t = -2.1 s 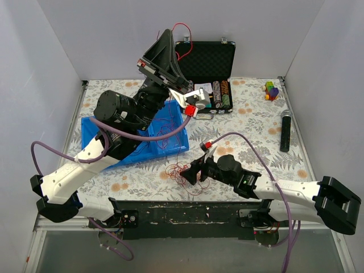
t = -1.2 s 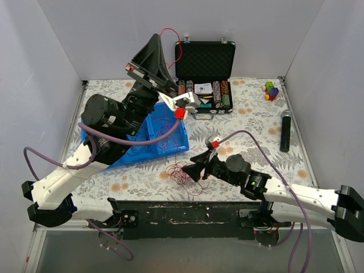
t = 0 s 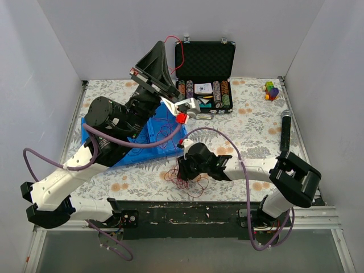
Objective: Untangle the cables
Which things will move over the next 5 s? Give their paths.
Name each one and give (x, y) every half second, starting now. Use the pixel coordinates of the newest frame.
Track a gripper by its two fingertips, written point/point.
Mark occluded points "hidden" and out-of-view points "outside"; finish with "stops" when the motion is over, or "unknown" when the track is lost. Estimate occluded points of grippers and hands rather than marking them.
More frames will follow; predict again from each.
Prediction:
red cable: (174, 111) (183, 102) (157, 102) (141, 102) (132, 103) (82, 148) (57, 176) (105, 145) (170, 105) (141, 86) (149, 94)
red cable: (185, 180) (192, 180) (198, 182) (205, 183) (212, 181) (215, 180) stops
white cable: (187, 179) (193, 176) (200, 174) (206, 170) (211, 167) (213, 163) stops
white cable: (184, 181) (191, 181) (197, 182) (204, 182) (211, 181) (213, 180) stops
robot's left gripper: (163, 41)/(164, 42) outside outside outside outside outside outside outside outside outside outside
robot's right gripper: (178, 176)/(181, 173) (184, 160)/(184, 160) (199, 176)/(206, 175) (206, 177)/(214, 176) (220, 170)/(227, 171) (224, 165)/(230, 167) (223, 163)/(229, 165) (222, 168)/(227, 169) stops

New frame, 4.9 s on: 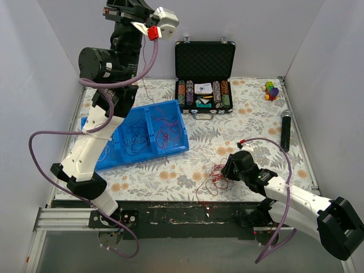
red cable: (147, 92) (164, 103) (168, 116) (169, 127) (168, 132) stops
white cable: (214, 162) (214, 162) (214, 162) (214, 162) (214, 162) (214, 162) (214, 162) (214, 162) (214, 162) (214, 162) (218, 133)
robot's left gripper: outside (157, 35)/(158, 36) (162, 73)/(164, 73) (168, 105)/(168, 105) (162, 116)/(163, 117) (162, 118)/(166, 123) (169, 104)/(183, 122) (197, 146)/(205, 164) (203, 148)/(212, 159) (207, 159)/(208, 160) (216, 113)/(216, 113)

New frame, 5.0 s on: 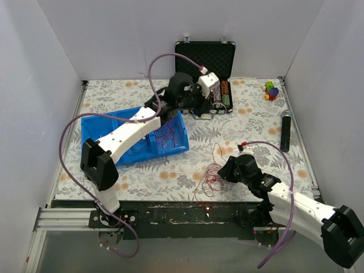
red cable: (212, 180) (211, 172) (209, 169) (206, 169) stops
white cable: (218, 131) (193, 79) (149, 66) (102, 66) (94, 82) (97, 104) (101, 126) (102, 134) (103, 138) (104, 143) (104, 144)
white cable: (210, 179) (201, 170) (194, 169) (188, 170) stops
robot's left gripper: (214, 107)/(215, 108) (179, 41)/(180, 42) outside (39, 4)/(42, 5) (122, 89)/(123, 90) (104, 84)/(106, 84) (82, 86)/(84, 87) (93, 105)/(95, 105) (98, 125)/(99, 125) (105, 142)/(106, 142) (96, 129)/(113, 134)

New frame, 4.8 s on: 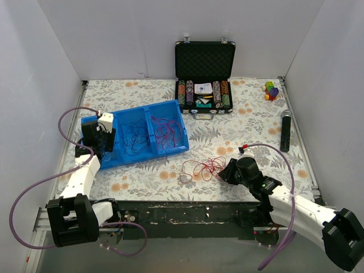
white cable: (187, 170) (187, 170) (187, 170) (187, 170) (187, 170) (187, 170) (187, 170) (187, 170) (190, 170) (194, 171) (191, 185)
robot's left gripper: (100, 140)/(110, 142) (119, 108)/(137, 122) (183, 144)/(189, 161) (191, 143)/(196, 158) (192, 146)/(196, 156) (194, 152)/(195, 154) (197, 152)/(199, 157) (189, 157)/(191, 163) (191, 157)/(192, 158) (201, 159)/(202, 160) (190, 172)/(191, 182)
robot's right gripper: (220, 174)/(222, 174) (219, 173)/(222, 174) (219, 174)/(222, 175) (221, 177)/(224, 177) (222, 177)/(224, 178) (222, 178)/(225, 178) (223, 178)/(226, 178) stops

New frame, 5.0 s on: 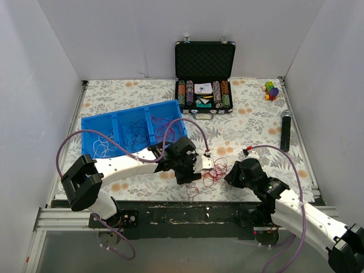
robot's left gripper: (190, 172)/(191, 182) (190, 150)/(196, 158) (190, 164)/(197, 173) (190, 164)/(194, 169) (186, 165)/(191, 171) (182, 164)/(187, 171) (179, 167)/(185, 175) (183, 157)/(192, 170) (175, 174)/(181, 189) (179, 174)/(183, 186) (182, 179)/(182, 180)

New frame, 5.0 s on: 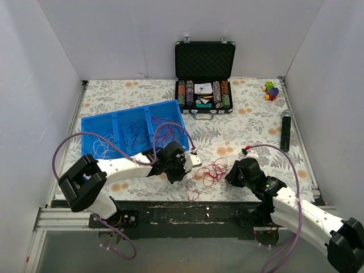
red cable: (209, 175) (213, 170) (211, 157) (210, 173) stops
white cable: (188, 189) (190, 164) (176, 109) (138, 67) (118, 78) (121, 125) (107, 134) (105, 140) (105, 148) stops
robot's left gripper: (182, 179)/(182, 180) (187, 158)/(188, 159) (161, 92)/(162, 93) (114, 48)/(116, 49) (113, 73)/(115, 74) (92, 111)/(93, 111) (99, 127)/(100, 128) (93, 132)/(94, 132) (84, 114)/(107, 119) (87, 108)/(110, 116) (88, 113)/(111, 122)
robot's right gripper: (226, 176)/(229, 177) (227, 177)/(229, 177) (226, 176)/(228, 176) (223, 174)/(225, 174) (220, 172)/(225, 173) (226, 177)/(227, 177) (226, 177)/(228, 178) (226, 173)/(228, 173) (221, 166)/(223, 166) (204, 176)/(219, 172) (209, 167)/(209, 167)

